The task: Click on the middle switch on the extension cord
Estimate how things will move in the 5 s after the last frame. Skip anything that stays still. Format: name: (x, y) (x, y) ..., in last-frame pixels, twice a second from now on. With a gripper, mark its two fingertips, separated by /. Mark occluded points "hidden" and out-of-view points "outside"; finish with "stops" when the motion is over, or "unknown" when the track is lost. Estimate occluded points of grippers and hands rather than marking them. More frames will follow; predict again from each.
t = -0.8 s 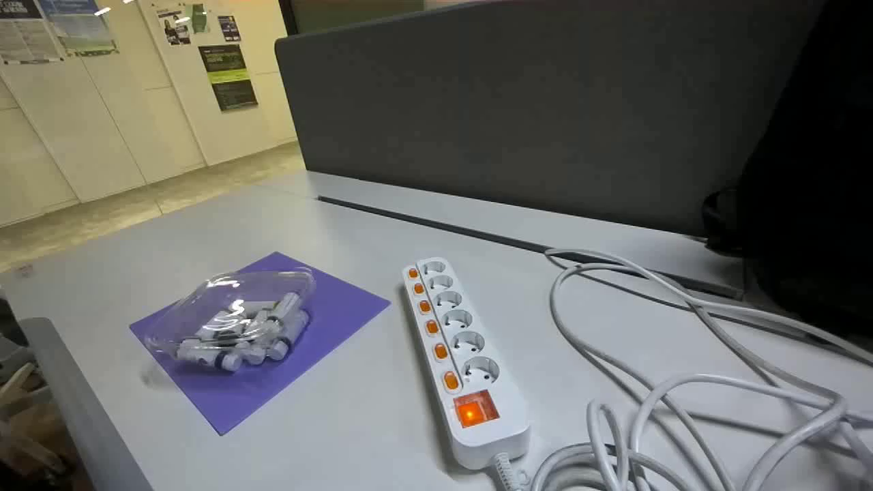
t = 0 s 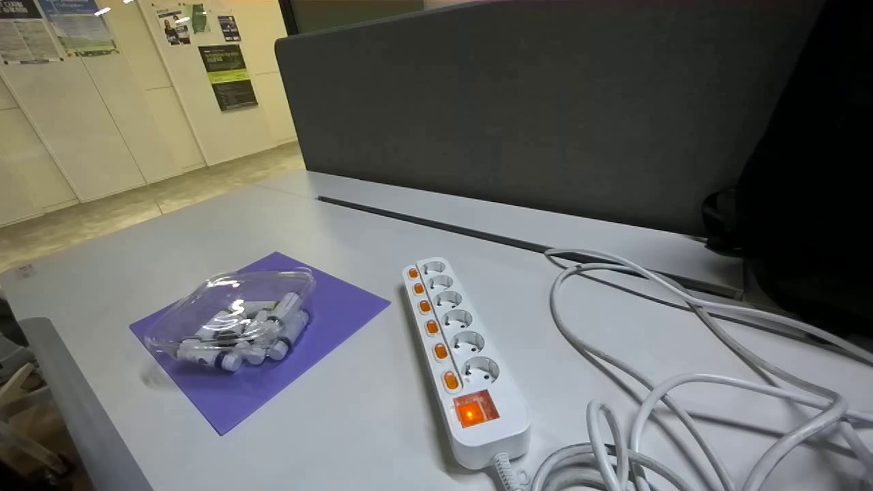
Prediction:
gripper: outside outside (335, 126)/(294, 112) (401, 247)/(359, 216) (432, 285)/(387, 252) (444, 297)/(409, 277) (436, 321)/(427, 313) (436, 324)/(435, 324) (439, 324)/(439, 323) (442, 315)/(442, 314) (438, 312)/(438, 311)

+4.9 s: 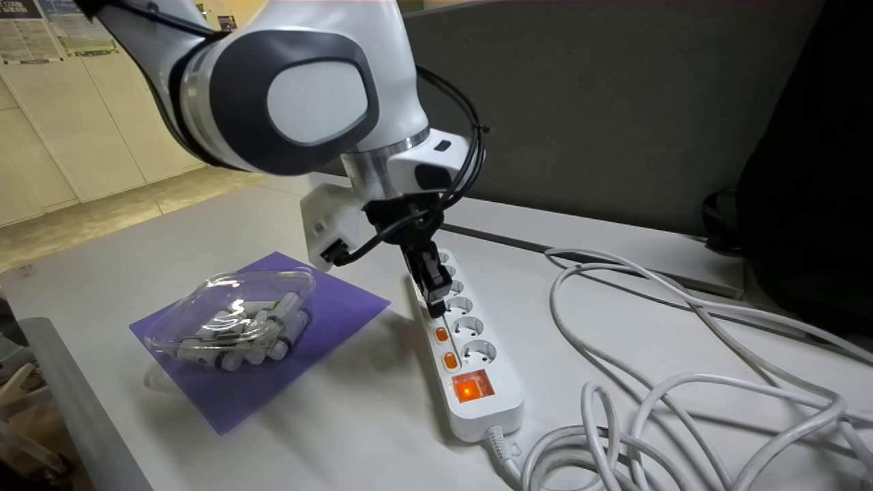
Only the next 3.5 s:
gripper: (439, 312)/(438, 312) (437, 292)/(437, 292) (432, 297)/(432, 297) (434, 315)/(434, 314) (434, 316)/(434, 316) (434, 308)/(433, 307) stops

